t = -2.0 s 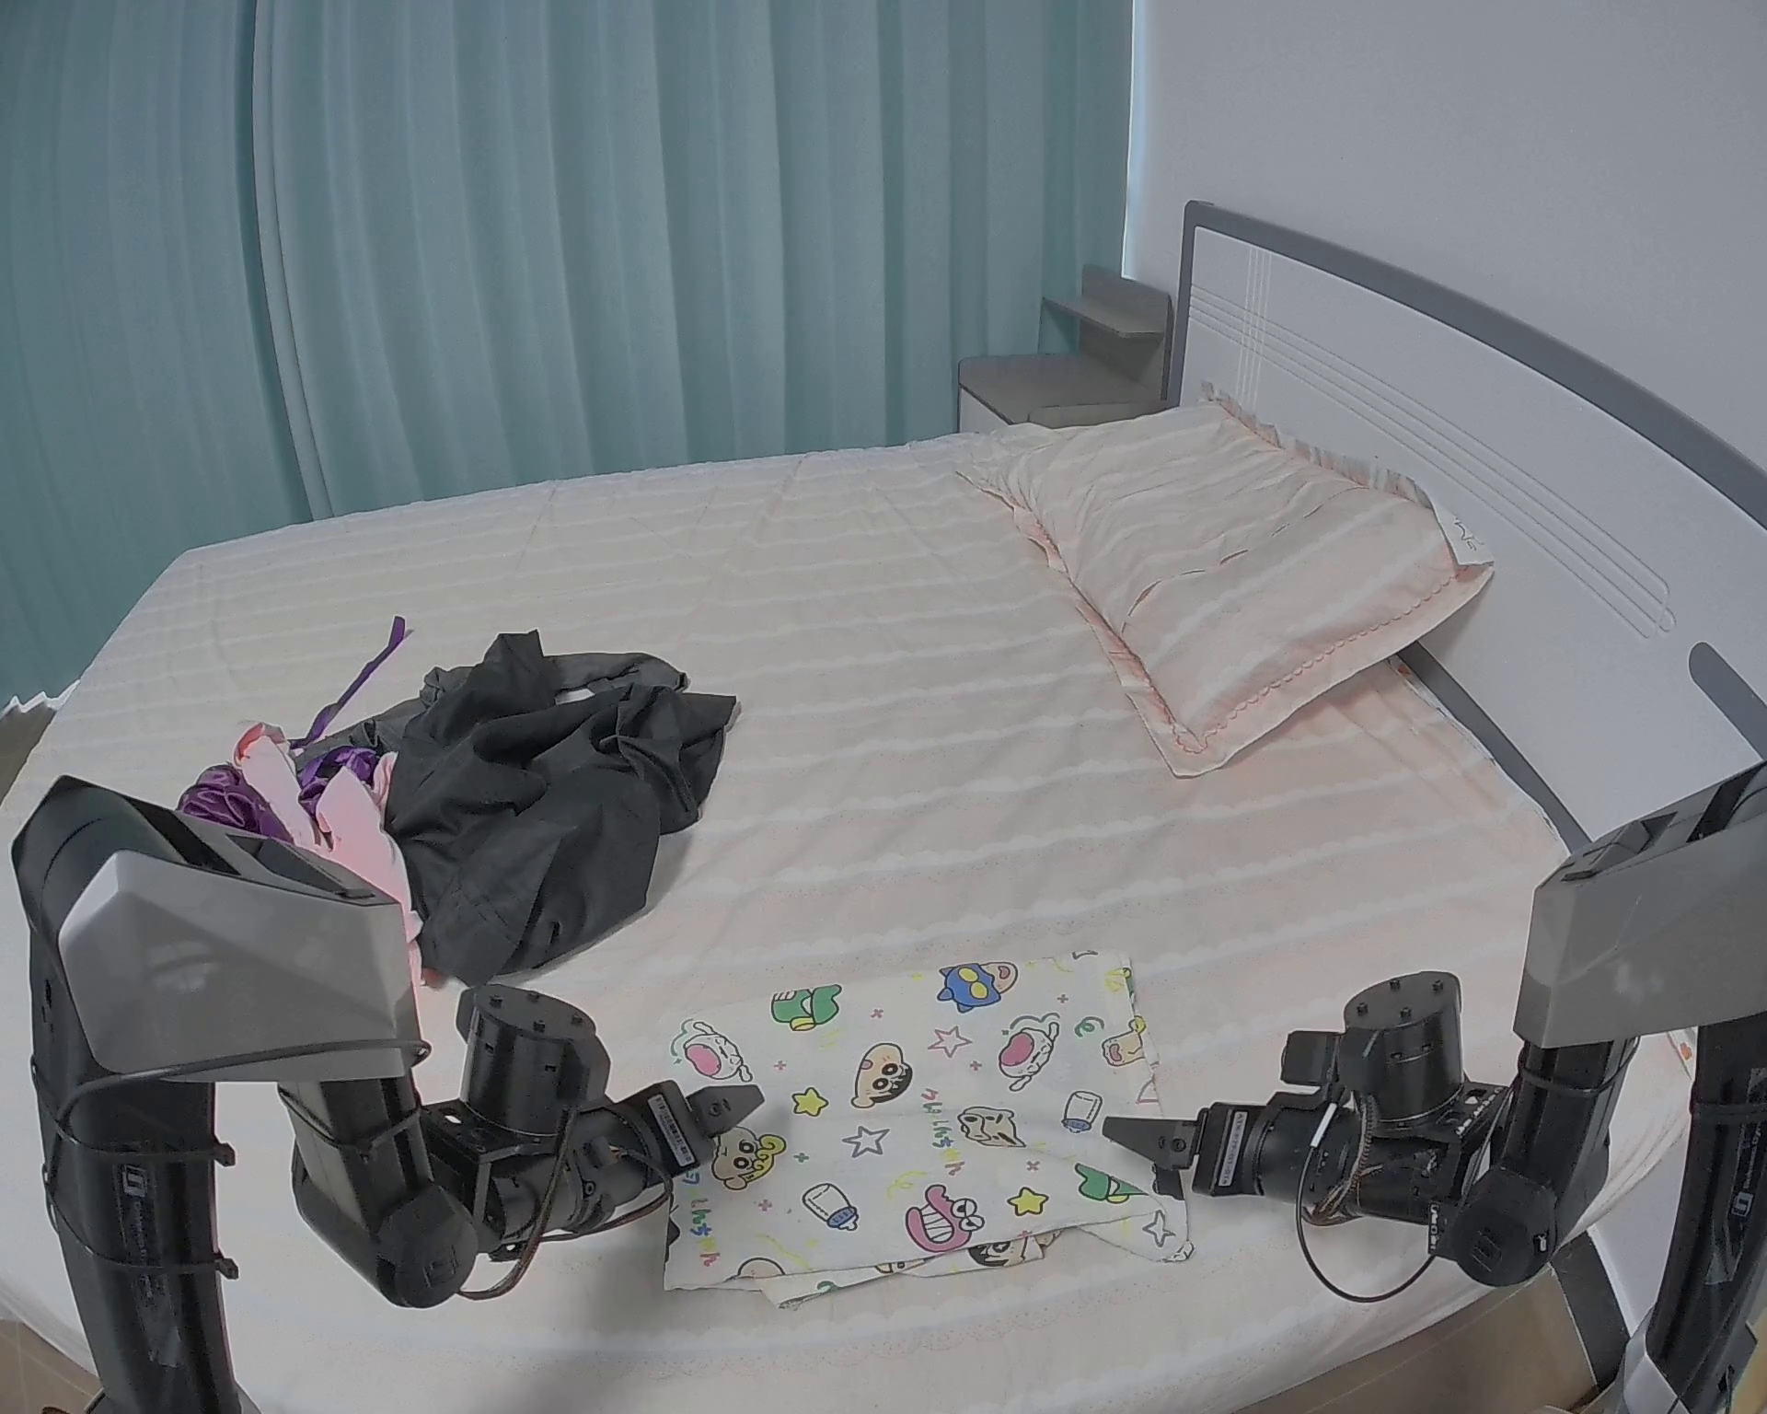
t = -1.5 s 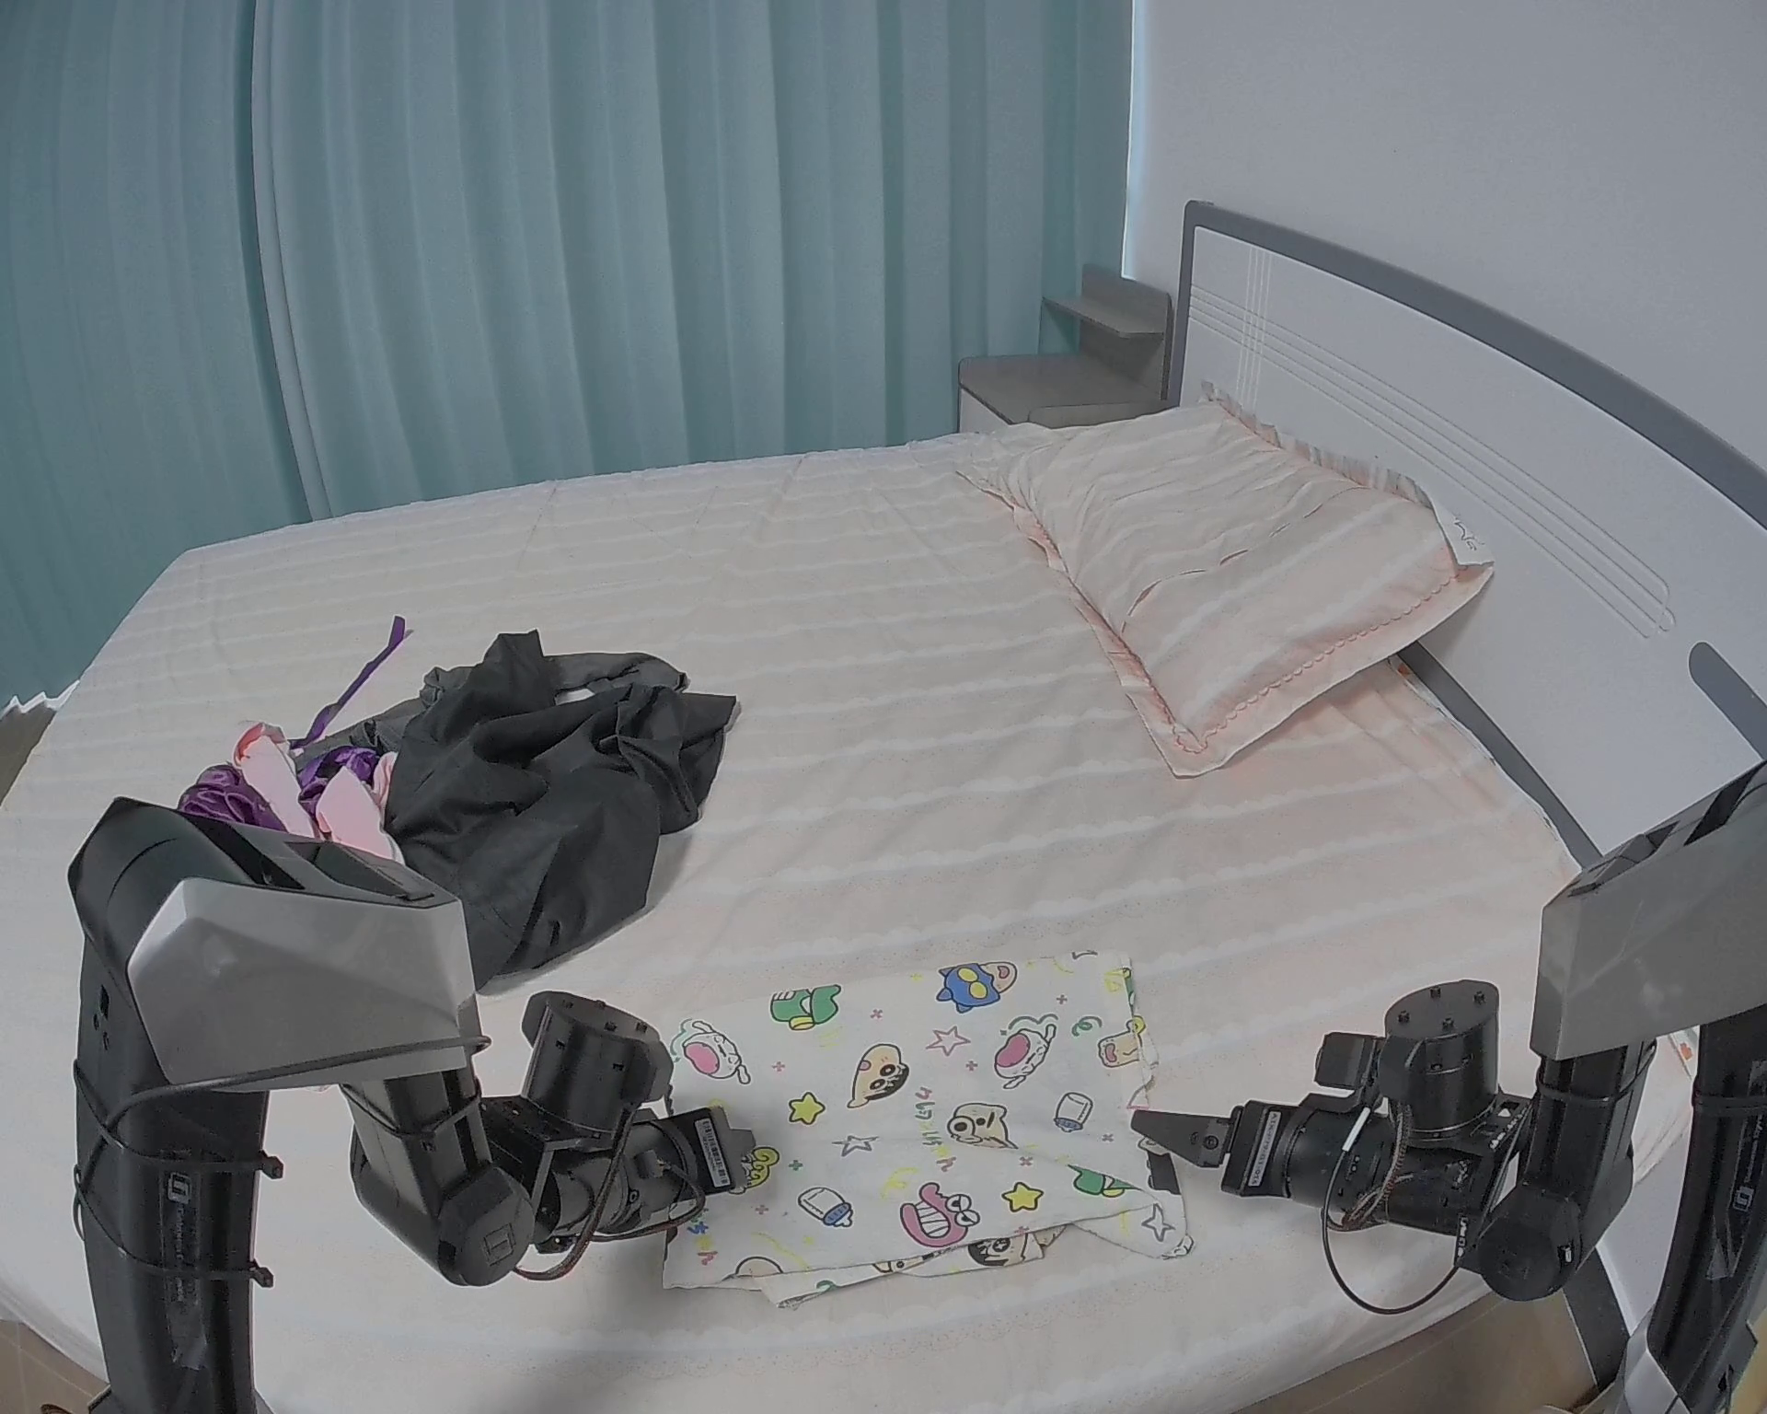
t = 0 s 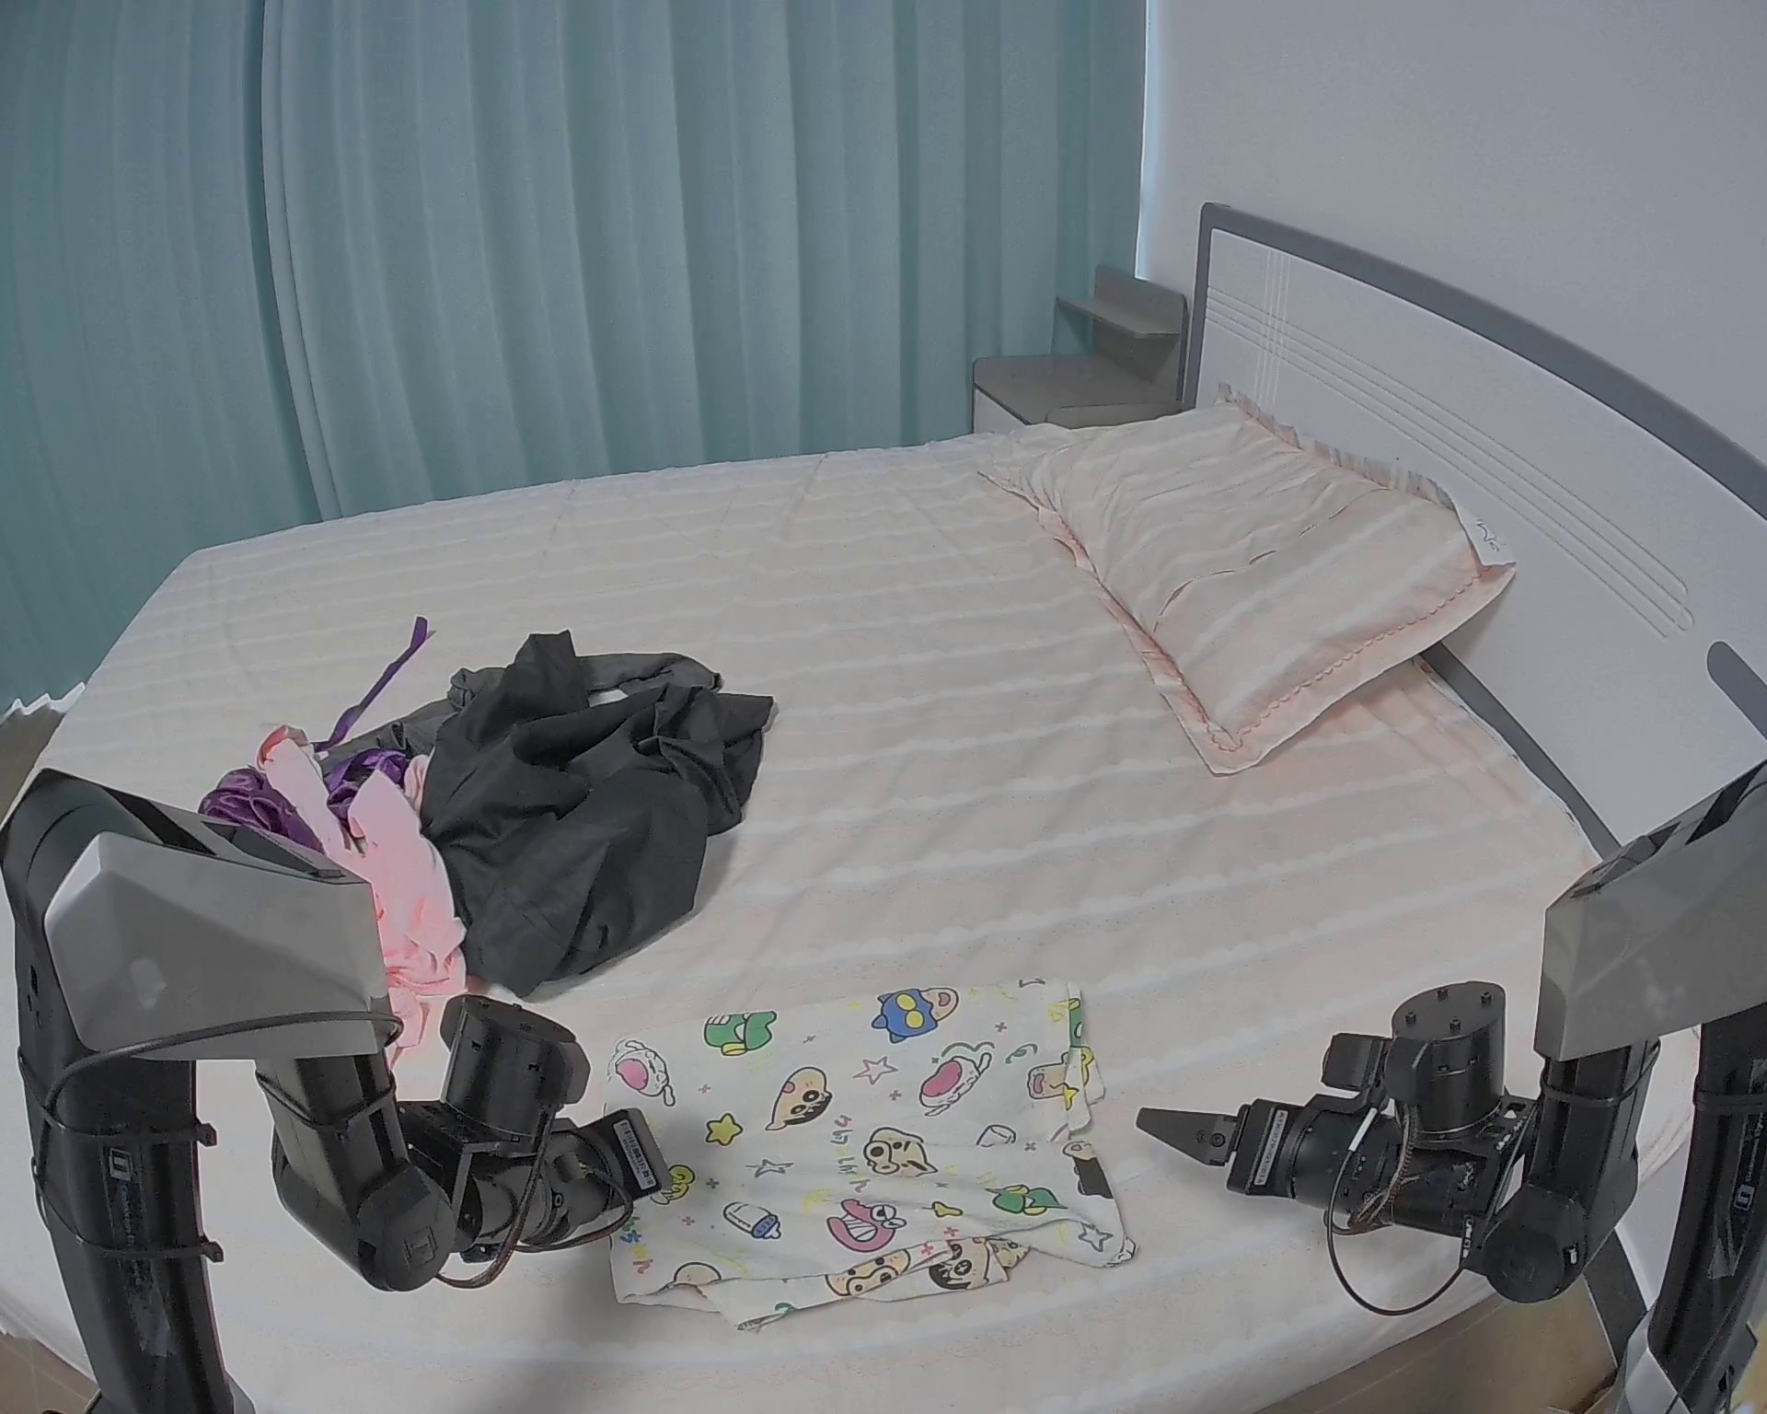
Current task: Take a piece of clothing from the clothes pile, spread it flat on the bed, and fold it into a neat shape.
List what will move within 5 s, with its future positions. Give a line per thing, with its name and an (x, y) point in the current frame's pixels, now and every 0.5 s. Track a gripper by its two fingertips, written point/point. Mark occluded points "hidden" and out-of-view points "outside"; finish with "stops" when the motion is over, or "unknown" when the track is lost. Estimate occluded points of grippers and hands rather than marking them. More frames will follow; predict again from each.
white cartoon-print garment: (856, 1149) (848, 1163) (842, 1168) (834, 1147) (824, 1141) (813, 1152) (810, 1148) (811, 1134) stops
robot's left gripper: (642, 1158)/(652, 1154) (629, 1168)/(639, 1164) (626, 1178)/(637, 1174) (624, 1177)/(635, 1173) (606, 1151)/(616, 1146) (599, 1155)/(609, 1150) (596, 1149)/(605, 1143) (589, 1150)/(613, 1135) (542, 1163)/(631, 1093) (525, 1130)/(577, 1030) (520, 1124)/(573, 1024)
robot's right gripper: (1146, 1115)/(1239, 1129) (1144, 1115)/(1237, 1129) (1143, 1113)/(1236, 1127) (1141, 1113)/(1235, 1126) (1140, 1115)/(1233, 1129) (1138, 1117)/(1232, 1130) (1131, 1127)/(1226, 1138) (1123, 1138)/(1219, 1147) (1095, 1149)/(1190, 1163) (995, 1178)/(1097, 1174) (990, 1216)/(1098, 1187)

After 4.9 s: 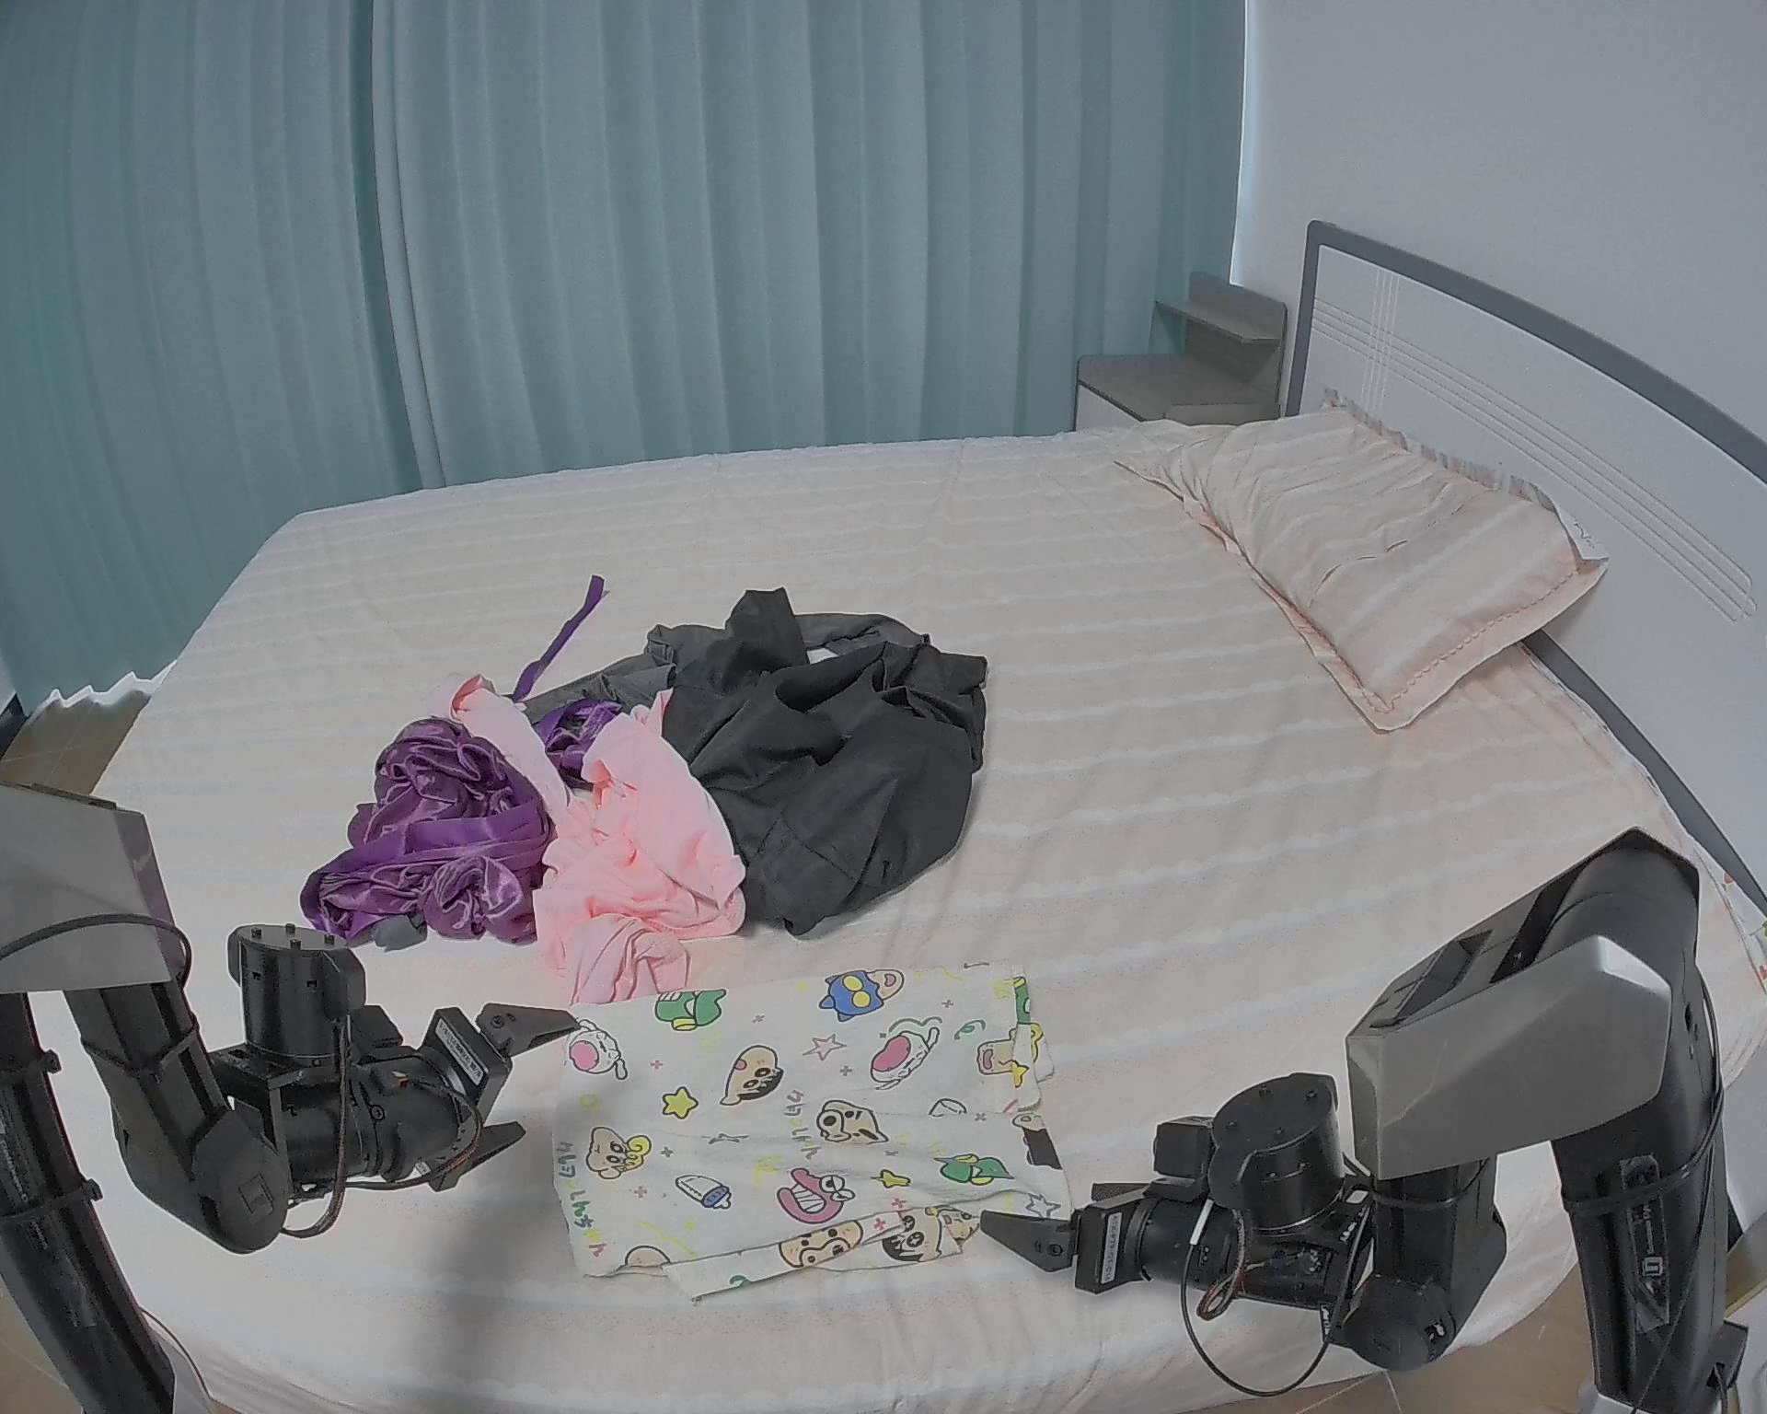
white cartoon-print garment: (803, 1127) (807, 1127) (810, 1127) (825, 1127) (835, 1129) stops
robot's left gripper: (520, 1124)/(573, 1024) (521, 1123)/(573, 1023) (521, 1125)/(574, 1025) (521, 1125)/(574, 1026) (523, 1126)/(576, 1027) (523, 1126)/(576, 1027) (523, 1126)/(577, 1027) (519, 1128)/(576, 1030) (531, 1123)/(588, 1029) (528, 1126)/(584, 1032) (422, 985)/(468, 886)
robot's right gripper: (990, 1212)/(1098, 1187) (985, 1225)/(1094, 1183) (1038, 1195)/(1043, 1193) (1080, 1204)/(1085, 1201) (1054, 1244)/(1150, 1166) (1012, 996)/(1118, 983) (978, 968)/(1077, 979) (1015, 974)/(1019, 975) (1045, 950)/(1049, 951) (1055, 891)/(1149, 919) (1222, 858)/(1321, 884)

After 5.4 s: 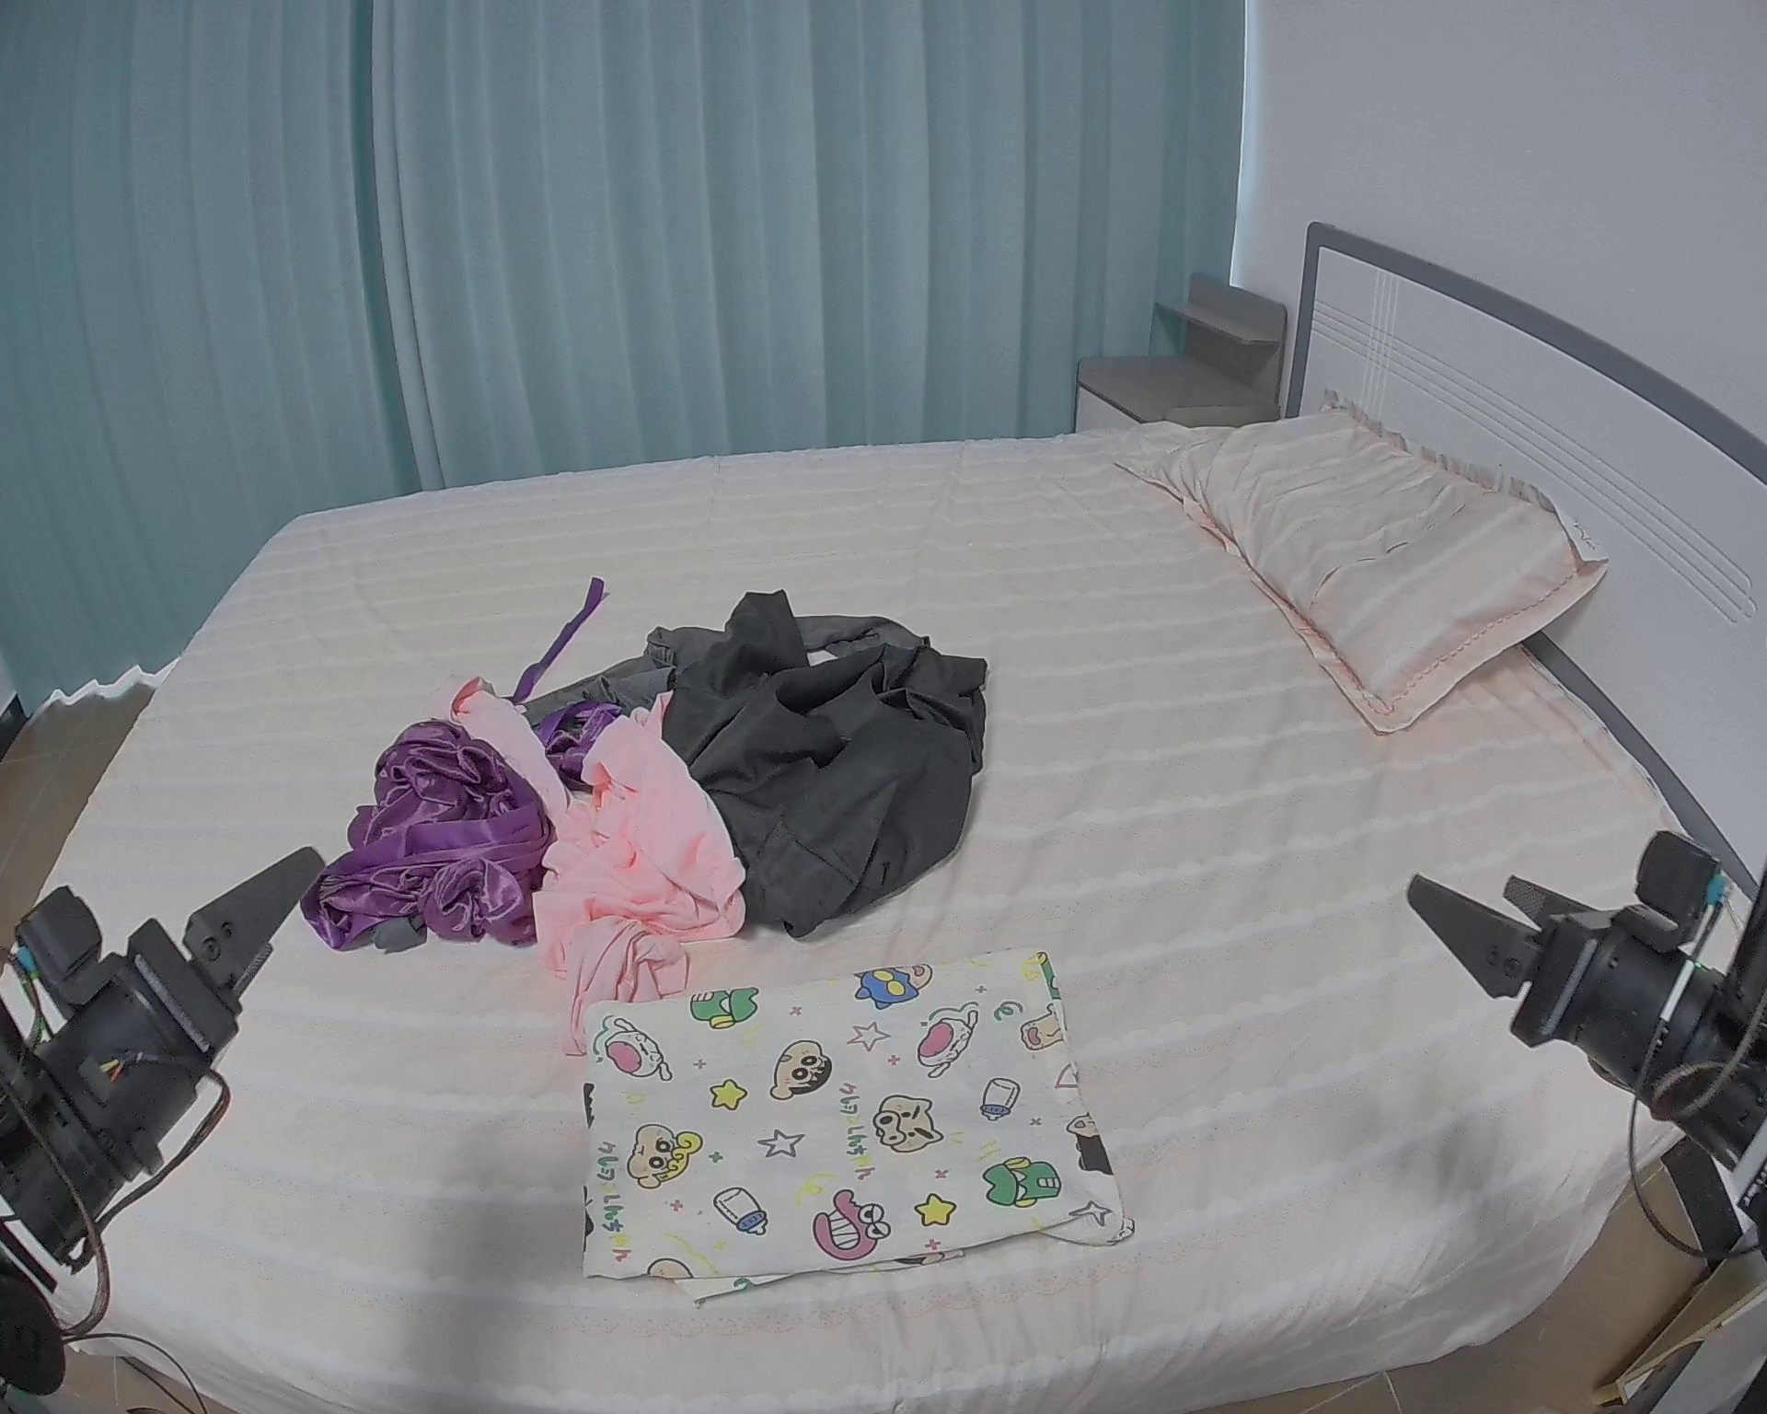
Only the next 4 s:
robot's left gripper: (266, 941)/(315, 859) (87, 1038)/(142, 1018) outside/(70, 1152) outside/(112, 1169) (67, 1157)/(193, 1231) (93, 1181)/(224, 1259) (84, 1178)/(212, 1248) stops
robot's right gripper: (1416, 886)/(1508, 889) (1617, 1035)/(1700, 1001) (1661, 1209)/(1756, 1156) (1672, 1179)/outside (1658, 1193)/(1754, 1124) stops

